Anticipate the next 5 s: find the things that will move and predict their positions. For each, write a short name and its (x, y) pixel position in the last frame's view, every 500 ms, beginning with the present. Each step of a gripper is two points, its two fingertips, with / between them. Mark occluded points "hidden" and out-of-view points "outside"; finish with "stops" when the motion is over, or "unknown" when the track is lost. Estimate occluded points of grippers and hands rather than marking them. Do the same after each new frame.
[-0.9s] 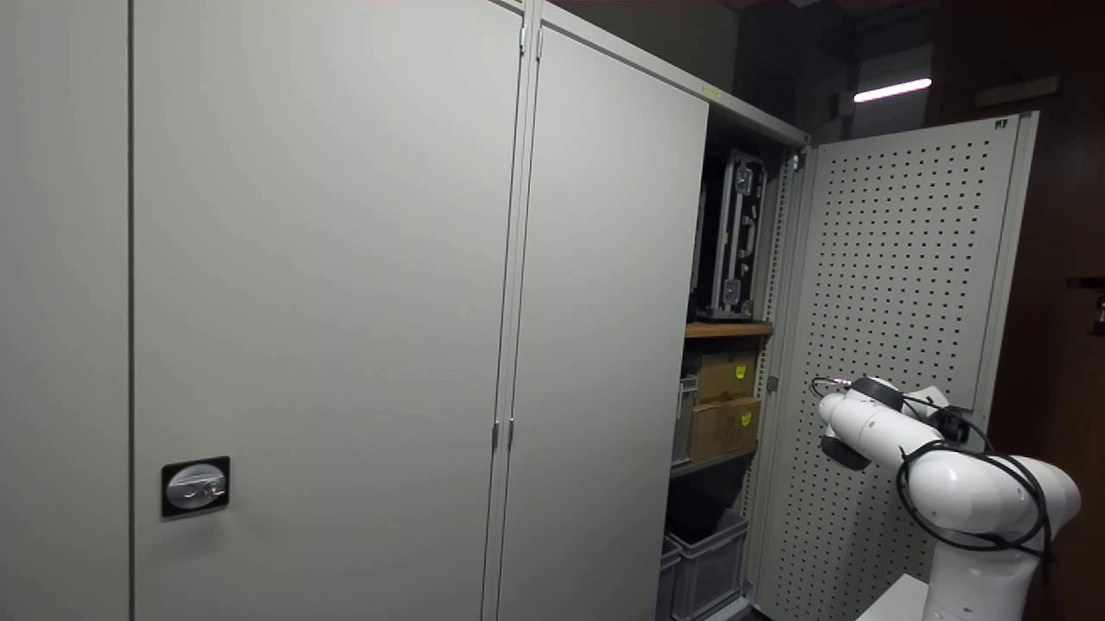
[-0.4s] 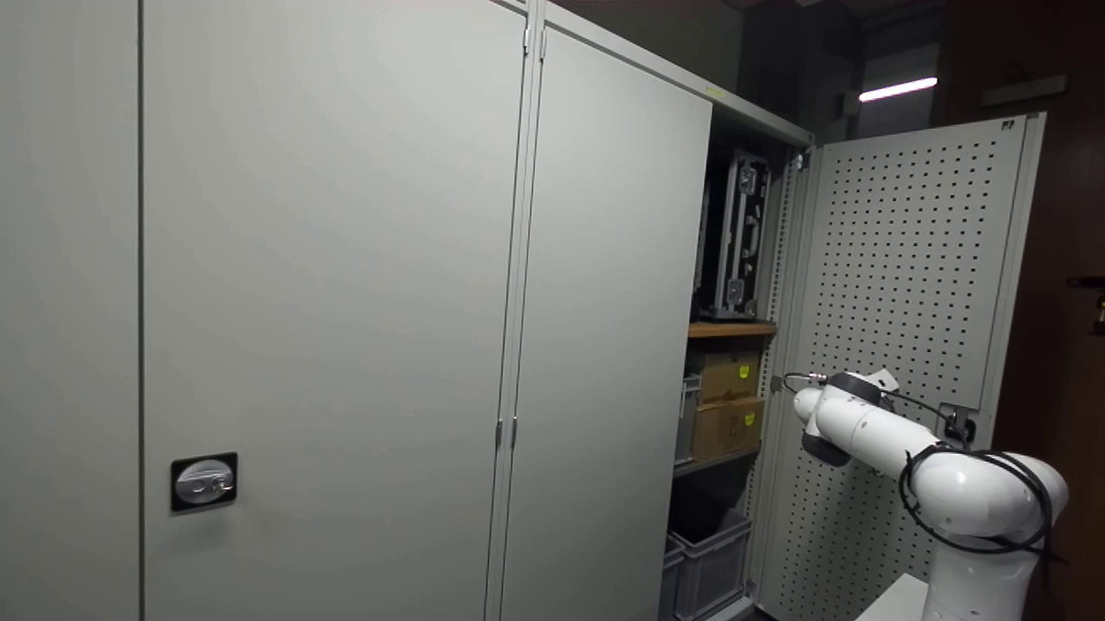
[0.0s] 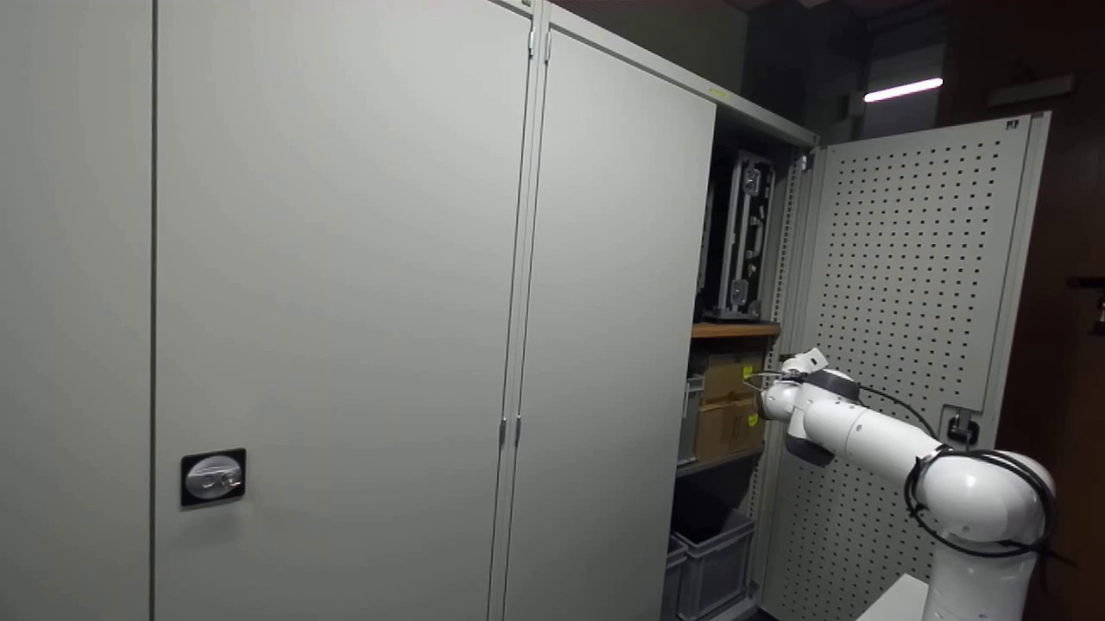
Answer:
gripper: (801, 354)/(800, 354) (761, 346)/(761, 346) (762, 350)/(762, 350) (753, 354)/(753, 354) (728, 358)/(727, 358) (725, 355)/(725, 355) (734, 364)/(734, 364) (743, 368)/(743, 368) (752, 361)/(752, 361) (748, 367)/(748, 367) (726, 382)/(726, 381)

